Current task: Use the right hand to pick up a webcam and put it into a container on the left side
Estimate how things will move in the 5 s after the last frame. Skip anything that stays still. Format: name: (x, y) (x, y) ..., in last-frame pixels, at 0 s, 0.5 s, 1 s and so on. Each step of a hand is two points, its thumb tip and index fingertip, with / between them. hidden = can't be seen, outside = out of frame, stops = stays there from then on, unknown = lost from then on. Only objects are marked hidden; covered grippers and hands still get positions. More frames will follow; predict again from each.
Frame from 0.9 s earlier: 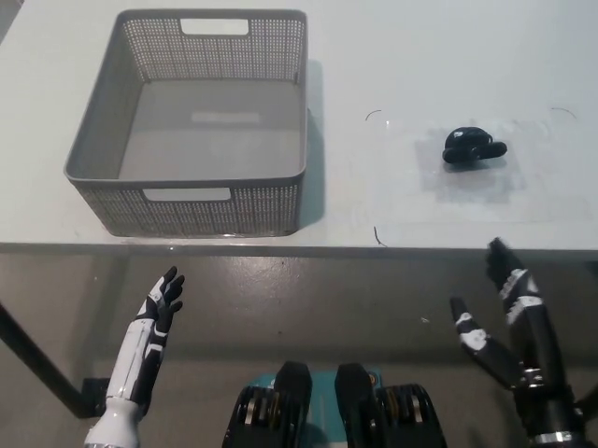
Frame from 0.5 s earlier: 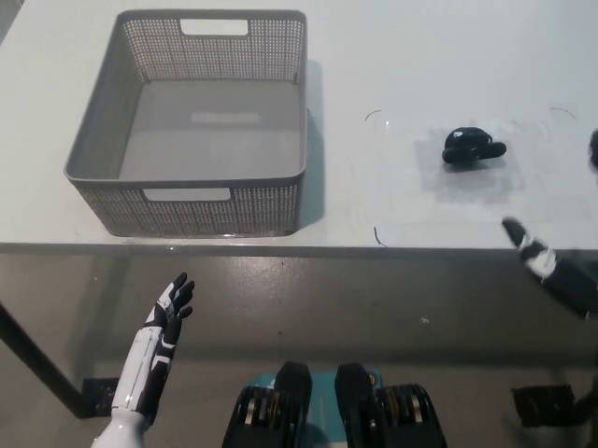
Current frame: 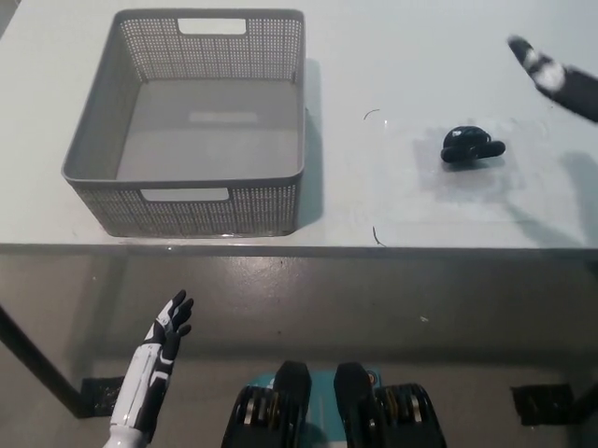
black webcam with coiled cable: (475, 146) (475, 146) (475, 146) (475, 146) (475, 146) (475, 146) (474, 145) (471, 146) (472, 146) (475, 132) (463, 42)
left robot hand: (189, 328)/(183, 292) (184, 341)/(179, 305) (181, 338)/(176, 302) (181, 330)/(175, 294) (182, 326)/(175, 290) (181, 323)/(175, 286) (179, 321)/(173, 285) (177, 321)/(170, 285) (176, 320)/(168, 284) (178, 315)/(171, 279) (178, 313)/(172, 277)
right robot hand: (513, 40)/(584, 0) (438, 39)/(483, 2) (447, 70)/(473, 17) (457, 96)/(477, 52) (447, 118)/(465, 78) (433, 134)/(449, 96) (434, 154)/(448, 114) (446, 170)/(458, 127) (464, 166)/(465, 125) (467, 153)/(469, 114) (451, 65)/(454, 33)

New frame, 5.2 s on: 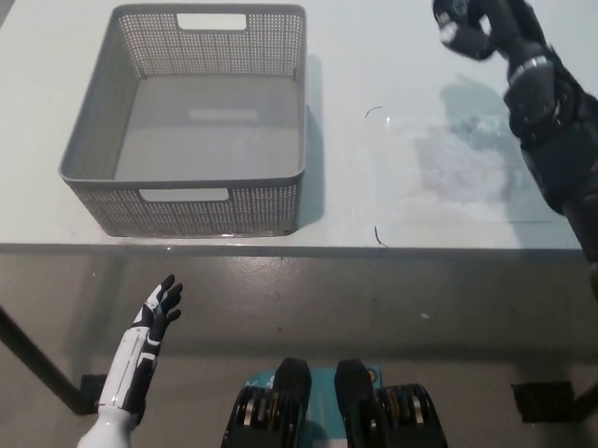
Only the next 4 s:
black webcam with coiled cable: (458, 6) hidden (184, 19) (195, 56) (197, 109) (193, 134) stops
left robot hand: (178, 313)/(172, 276) (184, 315)/(179, 279) (193, 315)/(190, 278) (201, 308)/(198, 272) (206, 301)/(205, 267) (212, 299)/(212, 265) (197, 296)/(213, 267) (181, 296)/(211, 272) (162, 291)/(204, 271)
right robot hand: (445, 30)/(448, 0) (299, 1)/(303, 0) (200, 27)/(199, 0) (191, 81)/(186, 35) (202, 131)/(205, 65) (210, 108)/(230, 31) (257, 32)/(293, 2) (325, 92)/(371, 30) (403, 287)/(450, 190)

